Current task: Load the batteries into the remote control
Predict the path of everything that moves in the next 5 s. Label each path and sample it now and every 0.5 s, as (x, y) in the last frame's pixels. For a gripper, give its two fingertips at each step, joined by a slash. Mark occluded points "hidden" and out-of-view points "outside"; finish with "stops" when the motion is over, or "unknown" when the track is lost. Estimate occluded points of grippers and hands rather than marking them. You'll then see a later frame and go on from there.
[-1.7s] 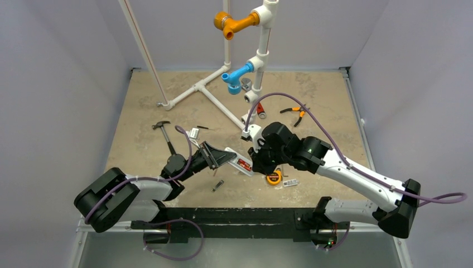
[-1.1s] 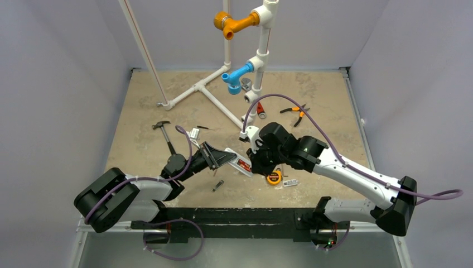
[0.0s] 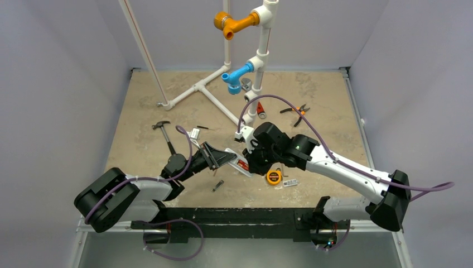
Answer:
robot's right gripper: (250, 170)/(250, 170) (248, 171)/(248, 171) (247, 172)/(247, 172) (246, 172)/(246, 172) (245, 170)/(245, 170) (243, 169)/(243, 169) (237, 165)/(237, 165) (242, 161)/(242, 161) (279, 149)/(284, 149) (288, 141)/(300, 145) (286, 145)/(297, 150)

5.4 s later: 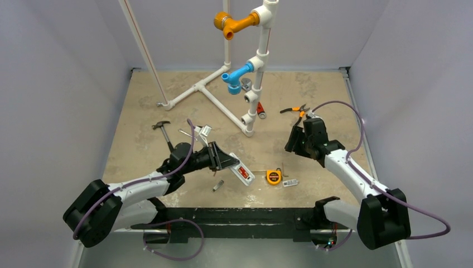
robot's right gripper: (286, 147)/(297, 150) (290, 159)/(301, 164) (293, 168)/(301, 172) (282, 152)/(294, 150) (290, 172)/(296, 160) (294, 187)/(295, 174) (294, 183)/(295, 171) (293, 185)/(293, 174) (295, 186)/(295, 178) stops

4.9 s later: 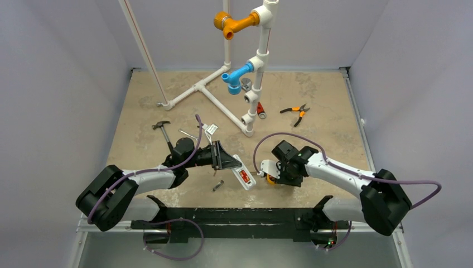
white remote control: (243, 172) (243, 171) (240, 168) (229, 163) (219, 163) (211, 163) stops
white battery cover: hidden hidden (275, 176) (262, 175) (250, 184) hidden (242, 191) hidden hidden hidden hidden
red battery: (246, 175) (246, 175) (244, 171) (234, 165) (223, 165) (215, 164) stops
red battery: (244, 177) (244, 176) (242, 173) (232, 166) (222, 166) (214, 166) stops
robot's left gripper: (240, 163)/(241, 163) (240, 164)/(241, 164) (239, 159)/(240, 159) (222, 153)/(223, 153) (208, 154)/(210, 154) stops
robot's right gripper: (293, 184)/(293, 180) (293, 184)/(293, 180) (280, 176)/(281, 172) (266, 175)/(267, 172) (252, 190)/(253, 187) (245, 196)/(249, 187) (242, 190)/(247, 180) (247, 201)/(251, 191) (246, 197)/(249, 190) (243, 196)/(246, 192) (242, 195)/(244, 192)

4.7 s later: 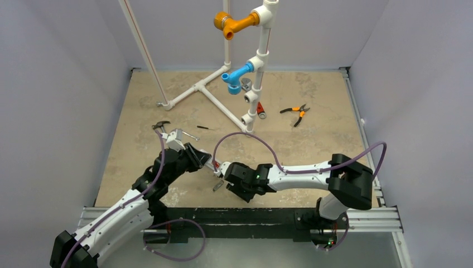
white remote control: (212, 163) (214, 160) (218, 158) (227, 159) (229, 159) stops
red battery: (217, 164) (219, 162) (222, 160) (231, 160) (233, 161) (234, 162) hidden hidden hidden hidden hidden
red battery: (216, 166) (217, 163) (221, 161) (230, 162) (231, 162) (232, 164) hidden hidden hidden hidden hidden
robot's left gripper: (207, 155)/(209, 154) (208, 154)/(210, 153) (212, 150)/(214, 150) (222, 151)/(223, 150) stops
robot's right gripper: (243, 196)/(245, 192) (243, 195)/(245, 192) (246, 186)/(248, 182) (244, 167)/(246, 163) (242, 166)/(244, 163) (238, 165)/(240, 162) stops

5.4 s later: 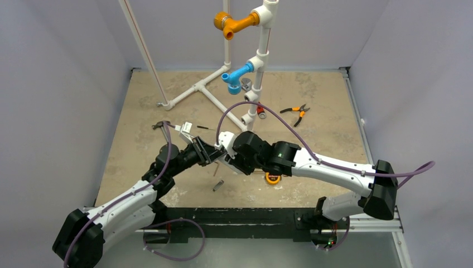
robot's right gripper: (237, 164)/(239, 161) (237, 164)/(239, 160) (234, 164)/(238, 157) (232, 166)/(239, 152) (238, 151)/(249, 140) (253, 144)/(262, 141) (254, 149)/(260, 147) (256, 147)/(267, 146) (245, 152)/(253, 148) (239, 155)/(246, 151) (239, 154)/(244, 152)

